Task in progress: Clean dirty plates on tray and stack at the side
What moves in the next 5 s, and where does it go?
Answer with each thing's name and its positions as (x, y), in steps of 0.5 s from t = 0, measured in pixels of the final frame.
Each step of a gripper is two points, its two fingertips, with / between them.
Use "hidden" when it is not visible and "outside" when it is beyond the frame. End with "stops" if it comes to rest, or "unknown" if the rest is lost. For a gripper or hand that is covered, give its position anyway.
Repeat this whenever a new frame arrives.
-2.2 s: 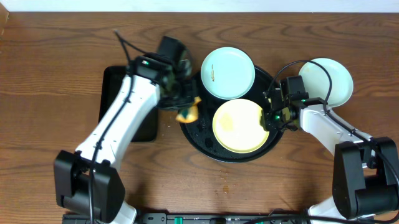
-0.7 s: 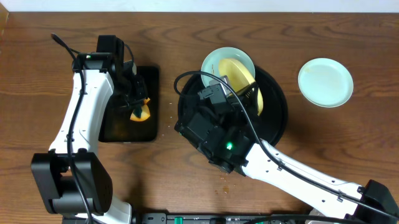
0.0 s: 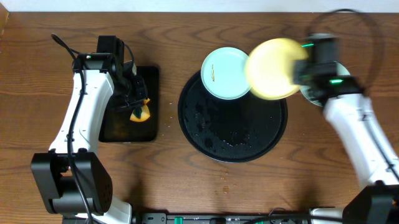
yellow plate: (276, 69) (338, 75) (325, 82) stops
light green plate: (228, 73) (228, 73) (228, 73) (229, 73) (234, 73) (224, 80) (210, 107) (214, 133) (217, 134) (215, 133) (215, 126)
robot's right gripper: (312, 66)/(312, 66) (365, 86)/(365, 86) (334, 69)/(348, 74) (243, 67)/(255, 65) (247, 75)/(255, 74) (225, 94)/(228, 93) (215, 112)/(221, 110) (231, 104)/(240, 100) (231, 112)/(238, 108) (232, 119)/(237, 116) (248, 112)/(248, 112)

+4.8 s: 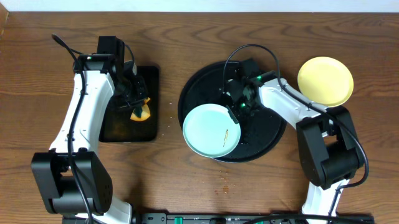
light green plate: (211, 131) (222, 118) (226, 113) (226, 113) (212, 113) (220, 113) (235, 114) stops
yellow and green sponge: (140, 110) (140, 110) (140, 110) (140, 110) (140, 110) (140, 110) (140, 110) (182, 107) (209, 107) (213, 112) (216, 117)
robot's left gripper: (141, 102)/(142, 102) (141, 102)/(142, 102) (141, 102)/(142, 102) (141, 102)/(142, 101) (141, 103)/(142, 102) (141, 103)/(142, 102) (142, 102)/(143, 102) (168, 95)/(170, 95) (223, 101)/(225, 102) (223, 106)/(225, 107) (220, 109)/(222, 109)
robot's right gripper: (233, 116)/(233, 116) (254, 124)/(255, 124) (239, 94)/(254, 90) (224, 91)/(231, 79) (220, 91)/(220, 91) (248, 90)/(248, 90) (262, 115)/(262, 115) stops

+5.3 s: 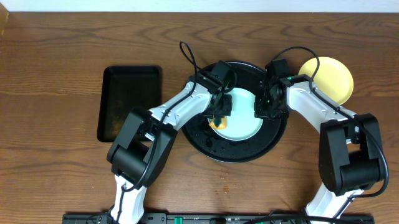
light green plate: (235, 114) (235, 114) (235, 114) (235, 114) (235, 114) (235, 114) (239, 100) (243, 83) (236, 87) (235, 102) (234, 114)
yellow and green sponge: (218, 120) (221, 129) (221, 128) (216, 118) (202, 86) (152, 100) (140, 108) (138, 111) stops
robot's left gripper: (222, 113)/(224, 113) (227, 125)/(228, 125) (224, 125)/(225, 125) (216, 108)/(217, 107) (214, 78)/(216, 77) (143, 96)/(145, 96) (124, 102)/(145, 98) (123, 103)/(145, 98) (123, 103)/(145, 98) (126, 105)/(148, 99) (133, 114)/(146, 111)
robot's right gripper: (261, 115)/(261, 115) (261, 115)/(261, 115) (261, 115)/(261, 115) (261, 115)/(261, 115) (248, 116)/(264, 117) (256, 115)/(263, 115) (259, 106)/(259, 106) (265, 77)/(265, 77) (247, 80)/(247, 80) (266, 92)/(266, 92) (260, 107)/(260, 107)

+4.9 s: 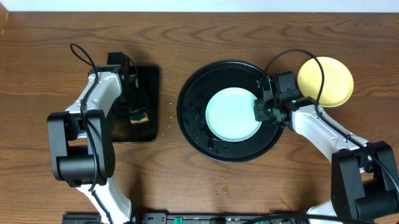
yellow and green sponge: (139, 113) (139, 112) (135, 97) (134, 86) (133, 78) (133, 78) (132, 76) (131, 67) (202, 79) (214, 102) (217, 102)
robot's left gripper: (132, 114)/(148, 111) (139, 113)/(140, 112) (133, 95)/(134, 95) (133, 88)/(134, 88) (132, 90)/(134, 90) (132, 91)/(134, 91) (132, 85)/(134, 85) (135, 72)/(136, 72) (210, 82)/(211, 82) (213, 104)/(214, 104) (218, 112)/(219, 112)
robot's right gripper: (260, 107)/(260, 107) (256, 109)/(263, 108) (256, 106)/(259, 105) (259, 108)/(259, 108) (249, 98)/(267, 95) (256, 105)/(256, 105) stops

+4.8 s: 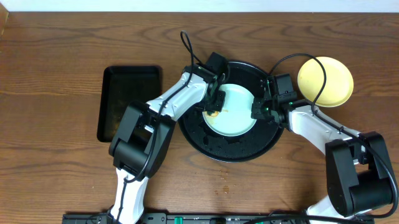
light green plate: (230, 110) (230, 110) (230, 110) (230, 110) (239, 91) (237, 82) (242, 91) (281, 88) (294, 88) (302, 87) (310, 85)
yellow and green sponge: (213, 108) (223, 94) (198, 67) (141, 102) (129, 110) stops
robot's left gripper: (213, 107)/(214, 108) (228, 116)/(229, 116) (189, 72)/(190, 72) (130, 102)/(135, 101) (119, 105)/(142, 99) stops
robot's right gripper: (257, 108)/(257, 108) (257, 108)/(257, 108) (253, 108)/(261, 109) (254, 108)/(260, 108) (266, 73)/(266, 73) (243, 70)/(243, 70) (250, 71)/(250, 71) (311, 68)/(311, 68) (338, 78)/(351, 83) (320, 91)/(320, 91) (331, 79)/(341, 83)

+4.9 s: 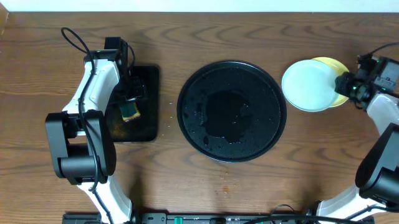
light green plate: (310, 85) (310, 85) (324, 93) (337, 101) (337, 101) (335, 94) (331, 82) (330, 78) stops
robot's right gripper: (337, 79)/(344, 82) (288, 94)/(294, 95) (296, 96)/(296, 96) (299, 85)/(314, 85) (329, 116)/(329, 116) (344, 137)/(344, 137) (335, 95)/(342, 101) (287, 72)/(320, 61) (284, 74)/(317, 61) (326, 108)/(387, 85) (290, 129)/(333, 117)

